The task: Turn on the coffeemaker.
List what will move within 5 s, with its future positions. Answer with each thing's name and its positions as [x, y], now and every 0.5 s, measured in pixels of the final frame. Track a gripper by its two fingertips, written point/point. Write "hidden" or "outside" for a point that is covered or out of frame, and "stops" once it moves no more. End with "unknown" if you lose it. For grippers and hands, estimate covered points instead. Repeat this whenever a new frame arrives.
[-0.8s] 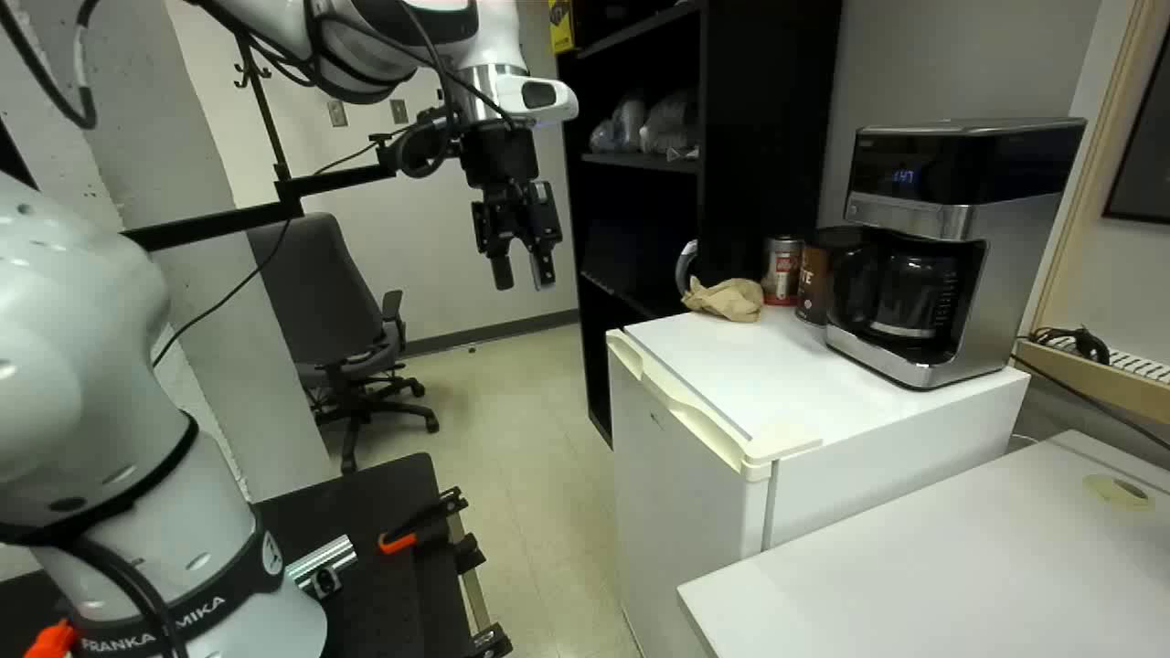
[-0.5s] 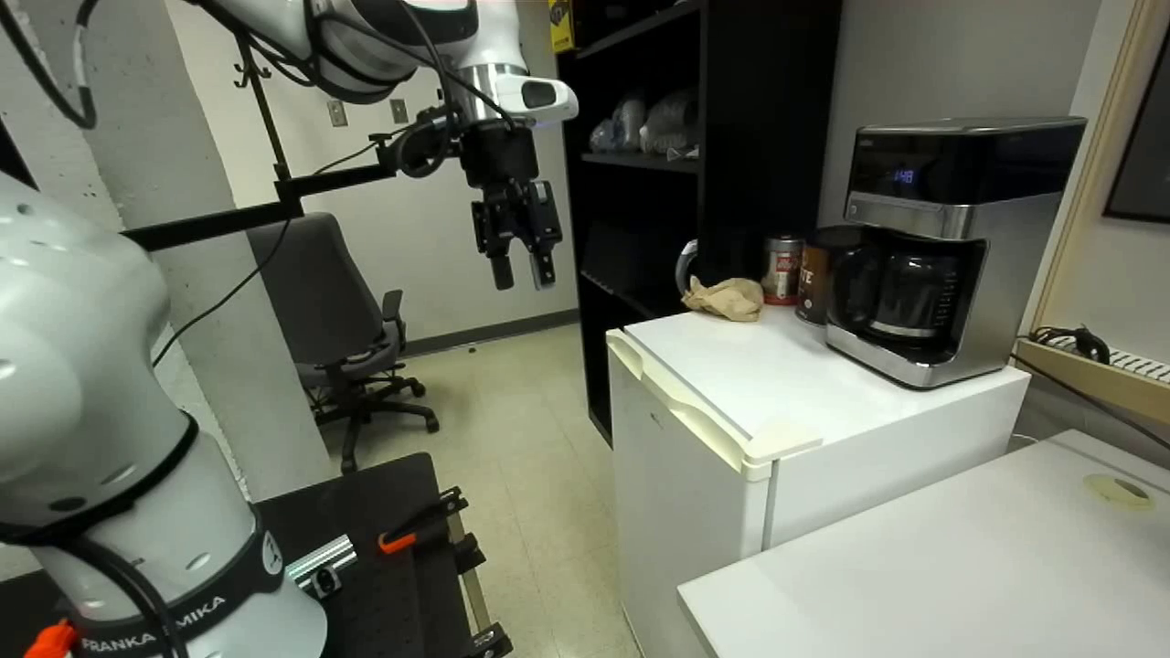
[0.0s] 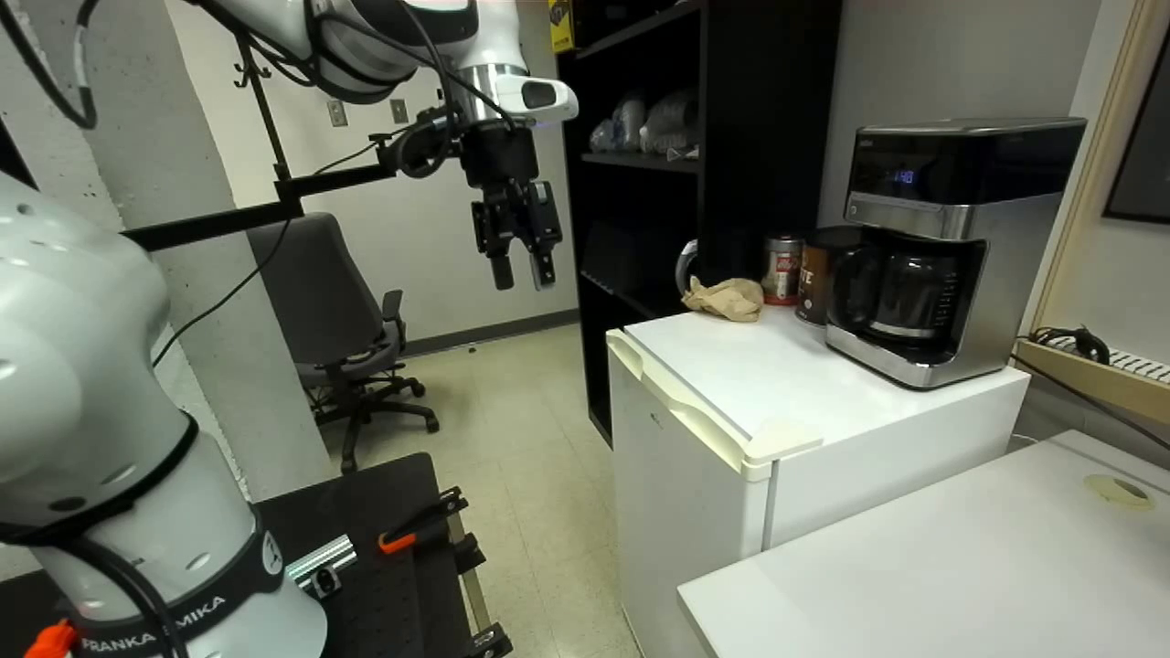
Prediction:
gripper: [549, 289]/[512, 289] [561, 282]/[522, 286] [657, 230]/[609, 251] [757, 214]/[713, 234] [794, 214]/[783, 220] [819, 192]/[818, 192] [840, 202]/[840, 202] [846, 217]/[845, 217] stops

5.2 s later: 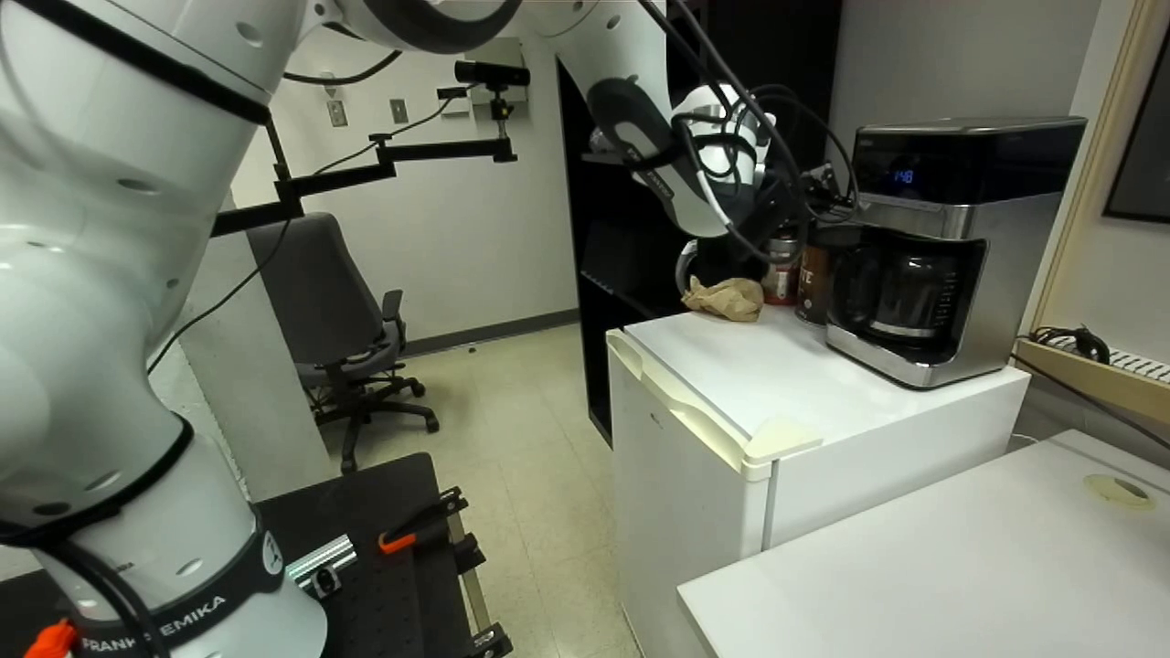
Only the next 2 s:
gripper: [853, 209]/[853, 209] [854, 211]/[854, 211] [855, 211]/[854, 211] [842, 208]/[841, 208] [792, 211]/[792, 211]

